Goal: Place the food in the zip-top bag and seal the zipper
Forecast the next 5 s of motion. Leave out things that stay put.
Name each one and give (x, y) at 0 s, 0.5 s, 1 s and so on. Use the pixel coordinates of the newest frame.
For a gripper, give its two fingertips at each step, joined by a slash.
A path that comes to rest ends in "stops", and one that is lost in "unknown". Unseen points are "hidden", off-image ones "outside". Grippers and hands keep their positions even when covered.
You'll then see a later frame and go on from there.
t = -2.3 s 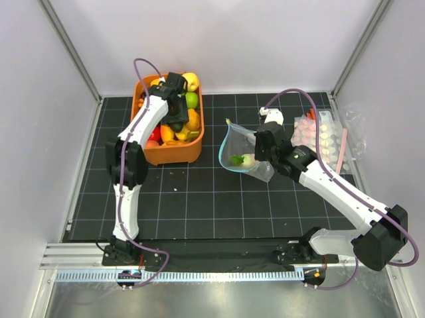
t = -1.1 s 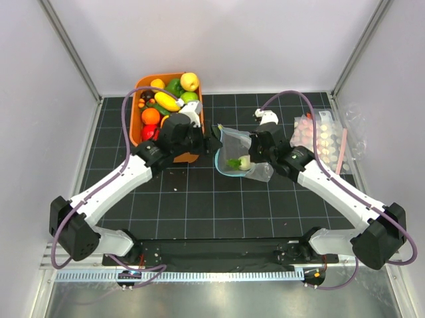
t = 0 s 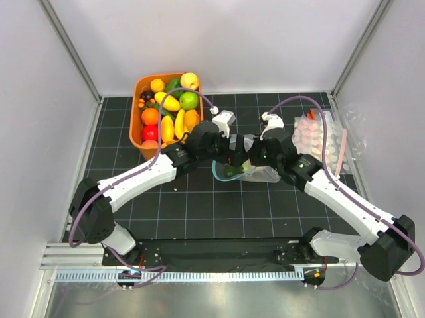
clear zip-top bag with blue zipper: (244, 160) (246, 162) (247, 164) (246, 163) (246, 162) (242, 155) (240, 148) (242, 154) (241, 159) stops
dark green avocado: (231, 170) (234, 173) (236, 176) (235, 175) (236, 174) (242, 169) (245, 158) (245, 162) (245, 170) (246, 173) (246, 174)
white radish with green leaves: (242, 166) (245, 166) (247, 166) (247, 166) (248, 166) (235, 152) (241, 152) (238, 157) (235, 162) stops
robot's left gripper: (227, 150)/(248, 157) (207, 144)/(229, 149) (207, 148)/(230, 154) (215, 149)/(236, 157) (227, 161)/(228, 161) (226, 130)/(226, 130) (219, 133)/(220, 133) (222, 148)/(222, 148) (218, 145)/(219, 145) (221, 147)/(221, 147) (184, 132)/(207, 131)
robot's right gripper: (249, 153)/(249, 153) (252, 151)/(252, 151) (253, 151)/(253, 151) (253, 150)/(254, 150) (253, 150)/(254, 150) (243, 156)/(250, 156) (252, 147)/(252, 147) (251, 143)/(251, 143) (254, 149)/(266, 148) (256, 147)/(256, 147) (263, 148)/(264, 148)

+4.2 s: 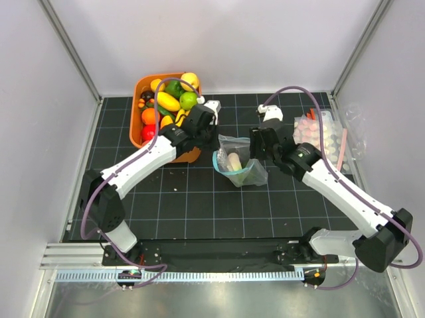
white radish with green leaves: (235, 164) (235, 163) (235, 163) (236, 164) (241, 166) stops
yellow pear: (190, 81) (190, 81) (190, 81) (190, 81) (189, 80) (188, 74) (188, 73) (188, 79) (189, 82) stops
robot's left gripper: (219, 146)/(219, 146) (215, 148)/(230, 151) (168, 123)/(192, 117) (173, 94)/(195, 87) (179, 90)/(197, 81) (186, 85)/(195, 80) (178, 90)/(194, 80) (175, 81)/(193, 71) (172, 63)/(194, 59) (181, 78)/(195, 77) (179, 80)/(199, 79)
robot's right gripper: (251, 148)/(263, 146) (263, 146)/(263, 146) (261, 150)/(261, 150) stops

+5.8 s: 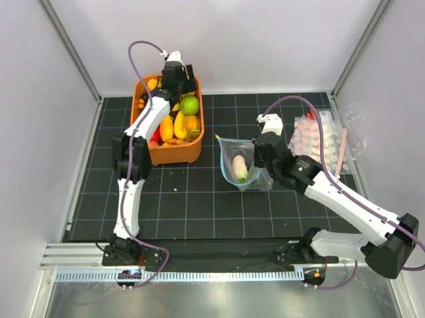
clear zip-top bag with blue zipper: (244, 165) (243, 165) (237, 166) (234, 169) (234, 171) (238, 169) stops
dark green avocado: (249, 178) (247, 178) (239, 180) (234, 183) (236, 187) (250, 183) stops
white radish with green leaves: (240, 168) (238, 168) (232, 169) (228, 172) (227, 174) (234, 170) stops
yellow pear: (187, 85) (181, 83) (191, 95) (211, 128) (226, 155) (233, 172) (238, 178) stops
robot's left gripper: (179, 86)/(194, 83) (171, 78)/(187, 74) (181, 95)/(198, 92) (202, 130)/(217, 132) (224, 150)/(239, 154) (216, 148)/(238, 155) (195, 108)/(221, 107) (174, 92)/(198, 93) (174, 95)/(195, 103) (172, 99)/(192, 106) (180, 96)/(199, 103)
robot's right gripper: (257, 151)/(258, 151) (255, 151)/(256, 151) (248, 153)/(248, 153) (240, 157)/(240, 157) (242, 155)/(242, 155) (246, 153)/(246, 153) stops

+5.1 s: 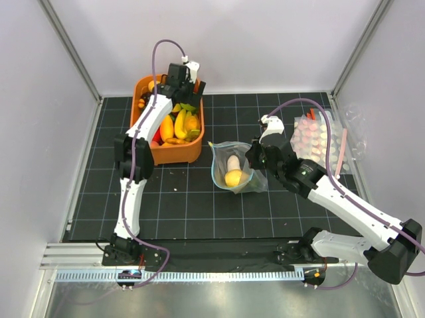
white radish with green leaves: (234, 166) (233, 166) (233, 164) (233, 163) (236, 163) (241, 162) stops
yellow pear: (236, 178) (236, 178) (236, 178) (237, 178) (239, 178) (243, 179) (246, 178) stops
green apple: (189, 103) (190, 100) (187, 100) (201, 120) (226, 151) (232, 173) (232, 176) stops
robot's left gripper: (180, 95)/(199, 102) (183, 101)/(199, 105) (174, 101)/(193, 102) (199, 128)/(216, 131) (224, 159)/(240, 167) (224, 156)/(245, 164) (203, 122)/(227, 126) (190, 136)/(212, 134) (187, 145)/(207, 144) (170, 129)/(193, 123) (148, 101)/(170, 94)

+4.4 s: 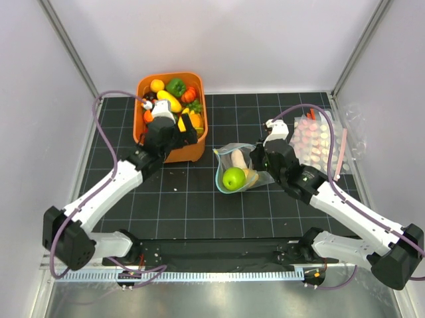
sprig of small orange-red fruits: (149, 103) hidden hidden hidden hidden hidden (178, 116) (205, 128) (242, 167) (249, 169) (247, 166)
robot's left gripper: (172, 135)/(195, 130) (149, 101)/(172, 94) (142, 100)/(161, 95) (149, 106)/(163, 103) (154, 107)/(155, 107) (157, 97)/(157, 97) (172, 103)/(172, 103) (203, 122)/(203, 122) (243, 165)/(244, 166) (249, 168)/(249, 168) (237, 156)/(249, 162)

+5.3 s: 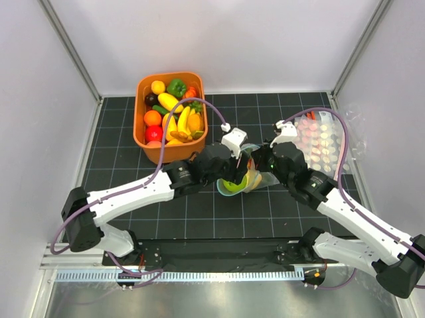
clear zip-top bag with blue zipper: (244, 170) (247, 170) (249, 170) (248, 170) (233, 170) (222, 170) (222, 172) (220, 177) (220, 180) (222, 180) (226, 177)
white radish with green leaves: (245, 165) (246, 165) (246, 166) (244, 166) (230, 165) (219, 164) (217, 166) (221, 171) (226, 174) (231, 174) (233, 174)
yellow pear: (251, 180) (253, 180) (254, 181) (253, 181) (237, 184) (226, 185) (224, 186) (223, 193) (222, 196) (222, 195) (225, 193)
green apple: (234, 182) (236, 180) (237, 179) (236, 180) (224, 179) (216, 179) (215, 181) (212, 184) (211, 184) (212, 182) (218, 181)
sprig of small orange-red fruits: (249, 166) (250, 164) (250, 162) (248, 162) (237, 166) hidden hidden hidden hidden (242, 185) (242, 184)
robot's left gripper: (232, 161)/(247, 170) (227, 164)/(244, 172) (208, 157)/(228, 165) (219, 169)/(225, 172) (208, 157)/(208, 158) (205, 159)/(205, 159) (203, 159)/(203, 159) (200, 157)/(200, 157) (207, 159)/(208, 159) (212, 159)/(212, 159) (223, 153)/(223, 153)
robot's right gripper: (253, 153)/(254, 153) (255, 153)/(256, 153) (259, 152)/(259, 152) (255, 154)/(256, 154) (237, 158)/(238, 158) (211, 174)/(229, 163) (217, 169)/(231, 161) (218, 173)/(219, 172) (206, 184)/(213, 177) (213, 176)/(229, 162) (243, 148)/(260, 146)

